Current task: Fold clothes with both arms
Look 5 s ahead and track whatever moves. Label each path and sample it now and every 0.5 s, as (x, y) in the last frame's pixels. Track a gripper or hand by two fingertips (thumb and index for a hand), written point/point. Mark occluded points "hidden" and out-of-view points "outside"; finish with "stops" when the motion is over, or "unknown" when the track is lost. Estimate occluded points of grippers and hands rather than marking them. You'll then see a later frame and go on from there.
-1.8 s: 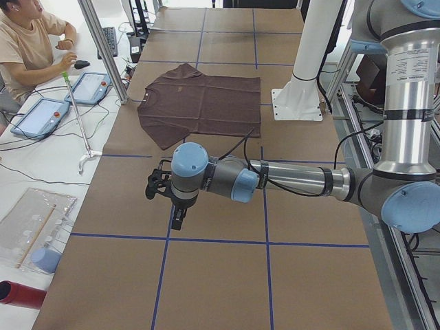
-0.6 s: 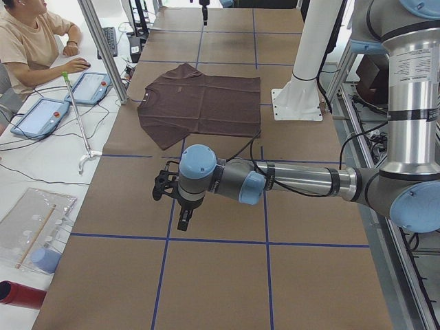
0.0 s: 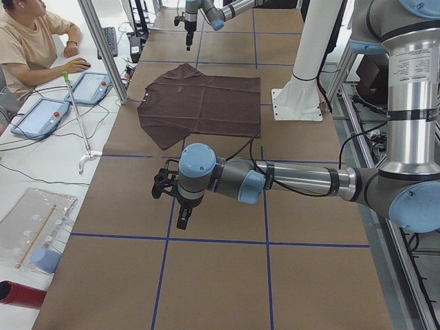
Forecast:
hand on the left: (65, 53)/(69, 57) (65, 53)/(69, 58) (65, 53)/(69, 58) (65, 53)/(69, 58) (65, 53)/(69, 58) (65, 53)/(69, 58) (50, 40)/(51, 41) (34, 26)/(32, 23) (18, 12)/(14, 5) (15, 10)/(10, 3) (15, 10)/(11, 3)
hand on the right: (82, 67)/(90, 63) (82, 67)/(89, 63) (56, 48)/(59, 42) (27, 26)/(26, 18) (15, 19)/(12, 10) (13, 21)/(9, 11) (30, 35)/(28, 26) (48, 49)/(49, 42) (67, 64)/(70, 57) (70, 67)/(74, 60) (71, 67)/(75, 61)
robot's left gripper: (182, 223)/(189, 199) (181, 222)/(189, 198) (181, 221)/(189, 198) (180, 220)/(188, 196) (180, 220)/(188, 196) (181, 221)/(189, 197) (182, 219)/(190, 195) (182, 217)/(190, 193) (180, 211)/(189, 187) (172, 185)/(181, 164) (165, 162)/(169, 144)
robot's right gripper: (185, 55)/(188, 49) (178, 64)/(183, 58) (180, 64)/(185, 59) (183, 66)/(188, 61) (185, 66)/(188, 62) (185, 64)/(185, 64) (181, 66)/(181, 66) (176, 75)/(176, 75) (173, 80)/(175, 78) (174, 74)/(180, 69) (178, 61)/(185, 57)

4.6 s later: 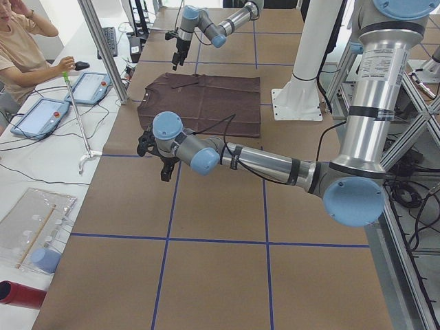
hand on the left: (15, 10)/(10, 3) (16, 10)/(11, 3) (16, 11)/(11, 3) (16, 12)/(12, 3) (26, 32)/(25, 30) (37, 54)/(39, 59) (39, 58)/(41, 64) (41, 61)/(42, 67) (42, 65)/(43, 70) stops
hand on the right: (71, 67)/(74, 60) (71, 67)/(75, 61) (72, 67)/(76, 61) (72, 67)/(76, 61) (73, 67)/(78, 61) (74, 67)/(80, 61) (54, 54)/(57, 47) (32, 40)/(31, 32) (10, 27)/(6, 17) (9, 24)/(4, 16) (13, 24)/(8, 17)
robot's left gripper: (169, 177)/(176, 157) (163, 159)/(167, 142) (158, 152)/(160, 138) (162, 150)/(164, 140) (163, 151)/(164, 144) (163, 148)/(163, 148) (162, 142)/(162, 141) (163, 150)/(165, 143) stops
robot's right gripper: (175, 70)/(181, 66) (180, 59)/(186, 55) (182, 56)/(189, 53) stops

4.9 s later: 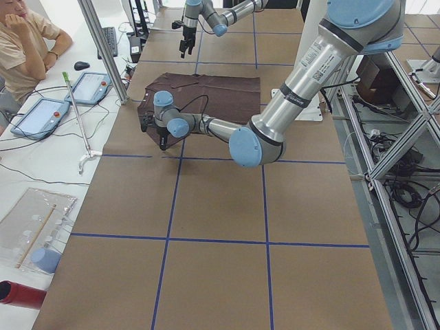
hand on the right: (12, 24)/(7, 16) (18, 25)/(16, 18) (24, 26)/(25, 20) (36, 34)/(40, 28) (57, 50)/(61, 43) (74, 62)/(79, 55) (78, 65)/(85, 60) (79, 66)/(87, 62) stops
robot's left gripper: (164, 150)/(165, 143) (164, 150)/(165, 143) (164, 149)/(164, 145) (163, 137)/(163, 137) (168, 118)/(168, 118) (168, 115)/(168, 114) (167, 114)/(167, 112) (183, 110)/(183, 99) (189, 107)/(189, 97) (185, 107)/(185, 97) (184, 107)/(184, 96)
robot's right gripper: (183, 58)/(190, 54) (184, 58)/(190, 54) (184, 58)/(190, 54) (184, 58)/(190, 54) (184, 58)/(190, 54) (184, 58)/(191, 54) (184, 58)/(191, 54) (202, 66)/(209, 63) (237, 73)/(245, 69) (250, 75)/(259, 71) (258, 78)/(265, 74)

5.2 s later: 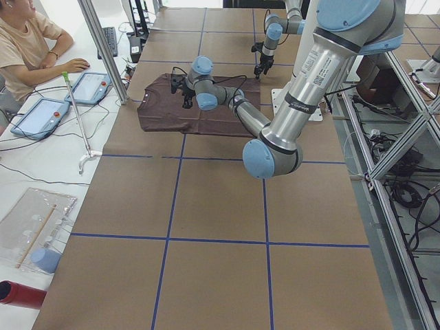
robot's left gripper: (184, 107)/(183, 96) (184, 107)/(184, 97) (183, 108)/(183, 96) (183, 109)/(183, 97) (184, 109)/(183, 98) (184, 109)/(183, 98) (184, 109)/(183, 98) (197, 108)/(196, 96) (236, 120)/(232, 108) (254, 132)/(248, 122) (257, 137)/(252, 128)
robot's right gripper: (258, 79)/(265, 75) (261, 78)/(263, 77) (261, 77)/(261, 77) (258, 76)/(259, 75) (256, 77)/(263, 74) (257, 79)/(262, 75) (260, 78)/(260, 78) (258, 77)/(258, 77) (258, 76)/(258, 76) stops

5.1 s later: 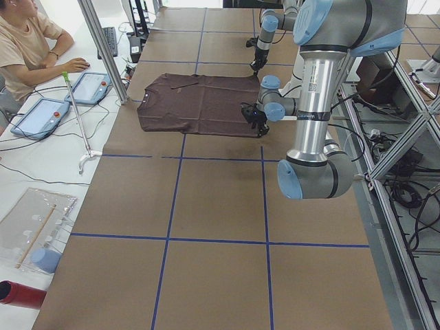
dark brown T-shirt: (201, 105) (201, 105) (201, 104) (202, 103) (206, 104) (205, 105) (197, 106) (189, 107) stops
hand on the left: (41, 64)/(43, 69) (41, 64)/(43, 69) (41, 64)/(43, 69) (41, 64)/(43, 69) (41, 64)/(43, 69) (41, 64)/(43, 69) (41, 64)/(43, 69) (41, 64)/(43, 69) (39, 62)/(41, 67) (37, 60)/(39, 65) (38, 54)/(39, 59)
hand on the right: (82, 67)/(89, 63) (82, 67)/(89, 63) (82, 67)/(89, 63) (82, 67)/(89, 63) (82, 67)/(89, 63) (82, 67)/(89, 63) (82, 67)/(89, 63) (82, 67)/(89, 63) (80, 65)/(86, 61) (78, 64)/(83, 58) (75, 63)/(80, 56)
robot's left gripper: (258, 137)/(252, 128) (260, 138)/(255, 131) (259, 137)/(256, 134) (259, 129)/(259, 129) (272, 112)/(272, 112) (258, 103)/(258, 103) (209, 107)/(209, 107) (178, 120)/(178, 120) (169, 130)/(168, 130) (168, 131)/(168, 130) (172, 130)/(171, 125)
robot's right gripper: (256, 75)/(256, 75) (255, 74)/(255, 74) (253, 73)/(253, 73) (254, 73)/(254, 73) (264, 65)/(264, 65) (248, 63)/(248, 63) (214, 63)/(214, 63) (184, 70)/(184, 70) (175, 71)/(175, 71) (172, 72)/(172, 72) (181, 70)/(184, 68)

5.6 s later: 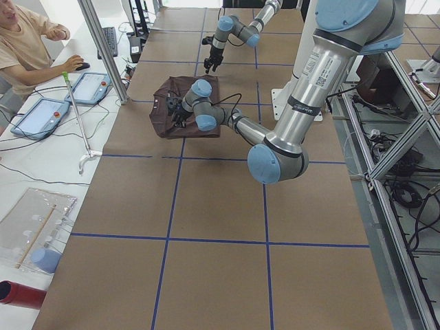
dark brown T-shirt: (186, 107) (186, 107) (186, 107) (195, 104) (207, 100) (217, 97) (227, 95) stops
hand on the left: (52, 33)/(49, 36) (46, 14)/(42, 8) (46, 12)/(42, 5) (47, 12)/(43, 5) (47, 12)/(43, 5) (47, 12)/(43, 5) (47, 12)/(43, 5) (46, 12)/(42, 5) (44, 12)/(40, 4) (46, 12)/(42, 4) (53, 14)/(51, 7)
hand on the right: (77, 65)/(83, 59) (78, 65)/(84, 60) (78, 65)/(85, 60) (78, 65)/(85, 60) (78, 65)/(85, 60) (78, 65)/(85, 60) (78, 65)/(85, 60) (78, 65)/(85, 60) (78, 65)/(84, 60) (76, 64)/(82, 58) (70, 58)/(74, 53)
robot's left gripper: (174, 126)/(174, 121) (174, 126)/(173, 121) (173, 126)/(173, 121) (174, 127)/(173, 122) (174, 125)/(173, 120) (180, 117)/(179, 110) (200, 106)/(199, 98) (229, 119)/(226, 108) (237, 123)/(233, 114) (234, 127)/(230, 119) (235, 129)/(231, 122)
robot's right gripper: (209, 73)/(215, 71) (213, 78)/(219, 75) (211, 79)/(217, 76) (214, 78)/(215, 78) (227, 70)/(227, 70) (262, 65)/(263, 65) (263, 62)/(267, 57) (237, 47)/(245, 42) (229, 48)/(236, 42) (228, 50)/(235, 44) (227, 51)/(235, 45)

